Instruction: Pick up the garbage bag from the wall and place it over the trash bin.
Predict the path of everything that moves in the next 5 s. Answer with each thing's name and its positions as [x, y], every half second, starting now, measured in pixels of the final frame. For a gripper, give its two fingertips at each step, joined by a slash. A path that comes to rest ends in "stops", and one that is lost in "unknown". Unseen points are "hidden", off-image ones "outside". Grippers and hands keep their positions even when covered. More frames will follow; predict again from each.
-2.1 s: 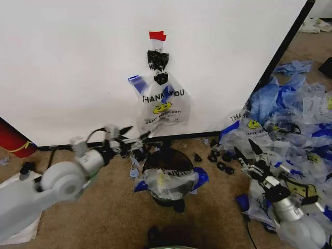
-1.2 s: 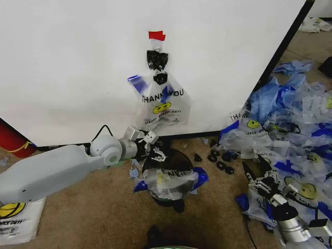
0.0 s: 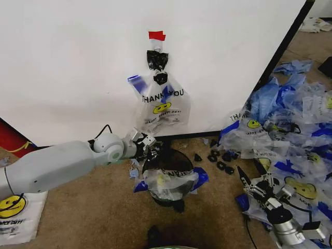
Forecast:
black mesh trash bin: [168, 177] [172, 178] [158, 168] [146, 165] [135, 167] [128, 170] [130, 174] [134, 178] [140, 181] stops
translucent smiley garbage bag with blue handles: [171, 183] [175, 185] [164, 170] [154, 164] [144, 164] [138, 166] [141, 170] [144, 173] [146, 181] [147, 186] [147, 186]
robot's left gripper: [160, 152]/[162, 154] [161, 156]/[161, 157] [146, 153]/[147, 153] [121, 152]/[122, 152] [107, 163]/[107, 163] [101, 169]/[102, 169] [107, 174]/[107, 173] [110, 177]/[111, 177] [112, 186]/[120, 176] [97, 182]/[113, 165] [89, 168]/[106, 154]
robot's right gripper: [254, 159]/[242, 167] [252, 160]/[240, 168] [246, 155]/[234, 163] [240, 154]/[228, 162] [241, 154]/[229, 163] [239, 154]/[228, 163] [238, 154]/[227, 163] [238, 155]/[226, 164] [237, 155]/[226, 165] [224, 155]/[218, 159] [196, 171]/[184, 166]

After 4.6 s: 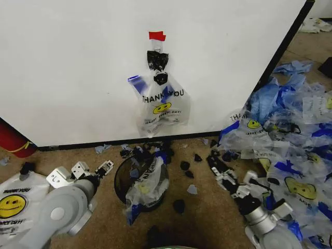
black mesh trash bin: [141, 183] [141, 183] [141, 183] [141, 183] [141, 183] [141, 183] [142, 183] [145, 184] [148, 184] [157, 186] [164, 184]
translucent smiley garbage bag with blue handles: [147, 186] [147, 186] [146, 186] [146, 186] [146, 186] [146, 186] [148, 187] [150, 189] [155, 191] [168, 194] [175, 186]
robot's left gripper: [96, 178]/[111, 162] [88, 166]/[105, 153] [85, 168]/[103, 155] [86, 170]/[104, 157] [87, 172]/[105, 159] [89, 173]/[107, 160] [90, 175]/[108, 163] [93, 176]/[111, 165] [94, 176]/[112, 164] [94, 175]/[112, 163] [91, 170]/[110, 159]
robot's right gripper: [215, 157]/[210, 159] [193, 177]/[180, 173] [184, 185]/[168, 180] [177, 183]/[162, 177] [176, 185]/[160, 180] [180, 186]/[164, 181] [179, 186]/[163, 180] [179, 188]/[163, 182] [177, 187]/[169, 184] [180, 188]/[180, 188] [184, 179]/[184, 179]

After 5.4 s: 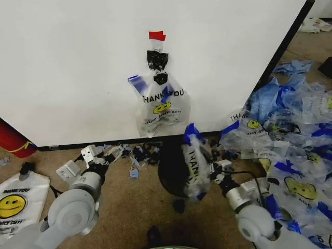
black mesh trash bin: [185, 167] [190, 163] [193, 162] [192, 163] [192, 164] [192, 164] [192, 164] [194, 162] [196, 159] [197, 158] [199, 156]
translucent smiley garbage bag with blue handles: [197, 164] [204, 158] [204, 156] [204, 157] [204, 158] [203, 160] [203, 160] [201, 157] [200, 155] stops
robot's left gripper: [104, 152]/[121, 141] [135, 132]/[150, 124] [169, 128]/[185, 121] [171, 126]/[189, 121] [176, 130]/[193, 127] [181, 134]/[189, 134] [185, 134]/[185, 134] [178, 134]/[178, 134] [171, 133]/[171, 133] [168, 133]/[168, 133] [164, 133]/[164, 133]
robot's right gripper: [205, 154]/[205, 154] [213, 143]/[213, 143] [212, 142]/[212, 142] [210, 143]/[210, 143] [211, 144]/[211, 144] [210, 144]/[210, 144] [210, 145]/[210, 145] [213, 143]/[213, 143] [218, 140]/[217, 140] [218, 140]/[218, 140] [222, 137]/[222, 137]

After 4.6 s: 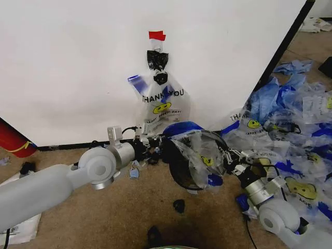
black mesh trash bin: [198, 158] [199, 156] [201, 153] [201, 151] [200, 150] stops
translucent smiley garbage bag with blue handles: [199, 155] [200, 153] [200, 151] [200, 149] [199, 147] stops
robot's left gripper: [168, 134]/[168, 134] [162, 133]/[163, 133] [159, 135]/[163, 135] [138, 127]/[151, 124] [156, 141]/[174, 134] [171, 154]/[189, 148] [188, 160]/[206, 153] [190, 157]/[208, 151] [186, 157]/[204, 152] [180, 160]/[198, 155] [181, 159]/[196, 155]
robot's right gripper: [219, 139]/[219, 139] [223, 136]/[223, 136] [224, 135]/[224, 135] [224, 136]/[224, 136] [225, 134]/[225, 134] [222, 132]/[222, 132] stops

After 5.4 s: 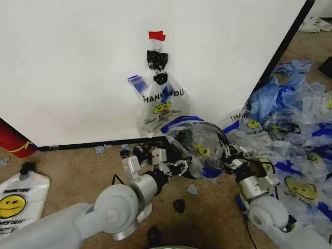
black mesh trash bin: [198, 149] [198, 149] [199, 147] [202, 142] [204, 137] [203, 136] [202, 134] [204, 129] [206, 124] stops
translucent smiley garbage bag with blue handles: [197, 147] [197, 147] [197, 144] [199, 140] [201, 137] [199, 137] [199, 136] [199, 130] [201, 125] stops
robot's left gripper: [184, 160]/[191, 158] [187, 157]/[187, 157] [183, 157]/[183, 157] [176, 155]/[176, 155] [173, 155]/[173, 155] [167, 152]/[167, 152] [164, 149]/[166, 149] [158, 157]/[169, 154] [163, 158]/[178, 152] [182, 159]/[197, 153] [181, 157]/[194, 152]
robot's right gripper: [221, 133]/[221, 133] [221, 134]/[221, 134] [221, 132]/[221, 132] [225, 131]/[225, 131] [230, 127]/[229, 127] [229, 126]/[229, 126] [227, 127]/[227, 127] [227, 129]/[226, 129] [232, 130]/[232, 130] [231, 132]/[231, 132] [228, 132]/[228, 132]

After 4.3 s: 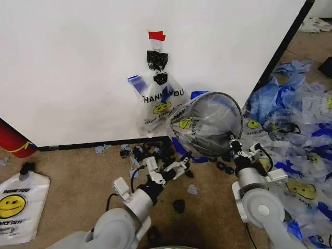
black mesh trash bin: [209, 125] [207, 125] [206, 126] [205, 127] [204, 127] [206, 126] [208, 124] [208, 123] [208, 121] [208, 118] [209, 116]
translucent smiley garbage bag with blue handles: [204, 126] [203, 127] [201, 128] [200, 128] [200, 128] [202, 127] [203, 126] [204, 125] [204, 123] [206, 120] [209, 118]
robot's left gripper: [175, 158]/[190, 152] [183, 159]/[197, 152] [183, 154]/[192, 150] [188, 151]/[188, 150] [187, 152]/[194, 148] [183, 151]/[191, 147] [182, 150]/[188, 146] [183, 150]/[188, 148] [185, 149]/[185, 149] [183, 151]/[183, 151] [180, 152]/[180, 152]
robot's right gripper: [232, 131]/[232, 131] [228, 133]/[228, 133] [228, 132]/[228, 132] [229, 132]/[229, 132] [228, 133]/[228, 133] [228, 132]/[228, 132] [231, 131]/[231, 131] [232, 130]/[232, 129] [231, 129]/[231, 129] [234, 126]/[234, 126] [237, 124]/[237, 124]

